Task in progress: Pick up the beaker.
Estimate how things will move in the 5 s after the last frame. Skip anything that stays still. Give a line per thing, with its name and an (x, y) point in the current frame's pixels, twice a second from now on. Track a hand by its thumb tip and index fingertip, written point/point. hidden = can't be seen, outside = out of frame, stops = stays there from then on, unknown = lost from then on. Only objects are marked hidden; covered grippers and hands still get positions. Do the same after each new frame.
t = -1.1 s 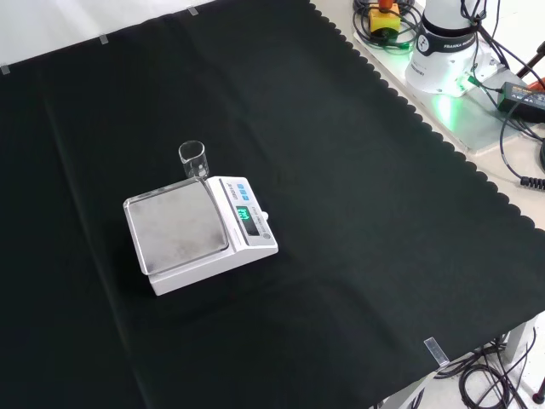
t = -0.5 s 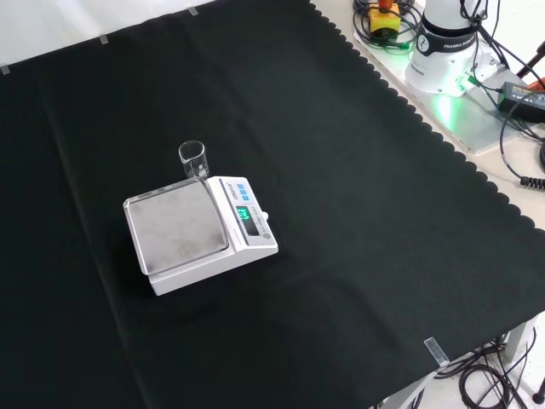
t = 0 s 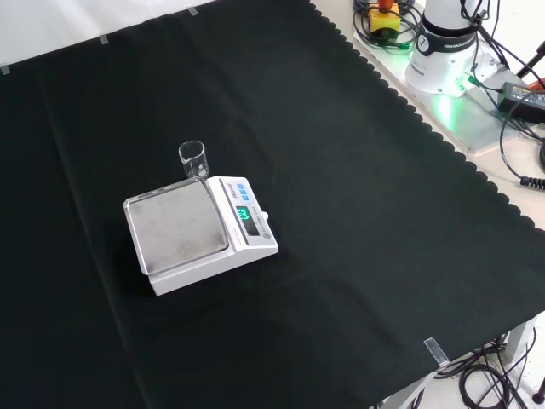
white five-fingered robot hand: outside (270, 11)/(201, 0) (257, 52)/(186, 39) (244, 93)/(172, 79) (231, 121)/(161, 108) (218, 138)/(154, 128) (212, 149)/(151, 141) (211, 157)/(155, 150) (213, 163)/(163, 158) (216, 168)/(171, 165) (215, 167)/(175, 166)

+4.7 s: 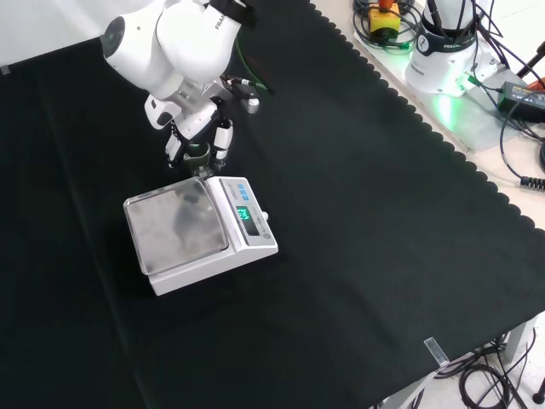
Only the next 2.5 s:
clear glass beaker: (199, 161) (199, 159) (200, 157) (206, 161) (206, 146) (203, 119)
white five-fingered robot hand: (216, 169)/(174, 166) (215, 166)/(175, 166) (216, 165)/(178, 167) (225, 170)/(185, 171) (224, 159)/(183, 155) (217, 136)/(176, 126)

